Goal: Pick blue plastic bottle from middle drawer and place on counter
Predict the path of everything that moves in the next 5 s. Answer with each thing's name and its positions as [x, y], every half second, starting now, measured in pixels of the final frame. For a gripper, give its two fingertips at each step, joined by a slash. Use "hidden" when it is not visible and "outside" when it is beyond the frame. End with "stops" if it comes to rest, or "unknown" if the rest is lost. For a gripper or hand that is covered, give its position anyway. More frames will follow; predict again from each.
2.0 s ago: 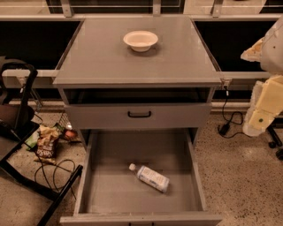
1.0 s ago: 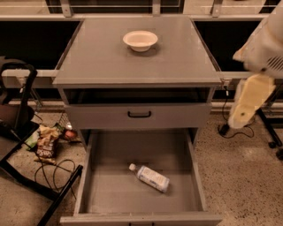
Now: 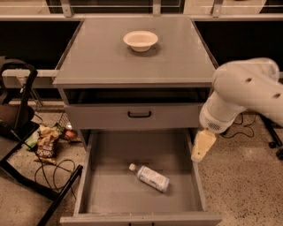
clear plastic bottle with blue label: [151, 178] [151, 178] [151, 178] [151, 178] [151, 178] [151, 178] [151, 178] [145, 182] [145, 185] [147, 188] [149, 191]
robot gripper: [195, 160]/[195, 149] [189, 166]/[189, 155] [182, 173]/[182, 161] [167, 175]/[169, 163] [156, 179]/[159, 167] [149, 185]/[153, 173] [147, 196]/[153, 182] [145, 197]/[151, 183] [147, 199]/[152, 185] [150, 201]/[155, 187] [153, 203]/[157, 190]

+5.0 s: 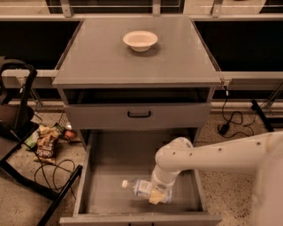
clear plastic bottle with blue label: [149, 191] [151, 169] [152, 130] [153, 104] [154, 103] [144, 86] [129, 72] [121, 57] [114, 45] [107, 53] [103, 58]
robot gripper: [153, 203]/[157, 190] [158, 184]/[162, 169] [157, 146]/[161, 131] [157, 119]/[161, 105] [158, 119]/[162, 104] [148, 100]/[152, 87] [132, 85]/[137, 73] [124, 69]/[129, 57] [115, 58]/[121, 47] [108, 66]/[114, 55] [104, 70]/[109, 59]

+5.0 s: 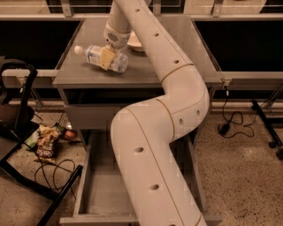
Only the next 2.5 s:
robot gripper: [104, 70]/[109, 59] [104, 70]/[109, 59] [103, 72]/[109, 57] [107, 62]/[113, 48] [112, 51]/[117, 38] [115, 44]/[120, 32]

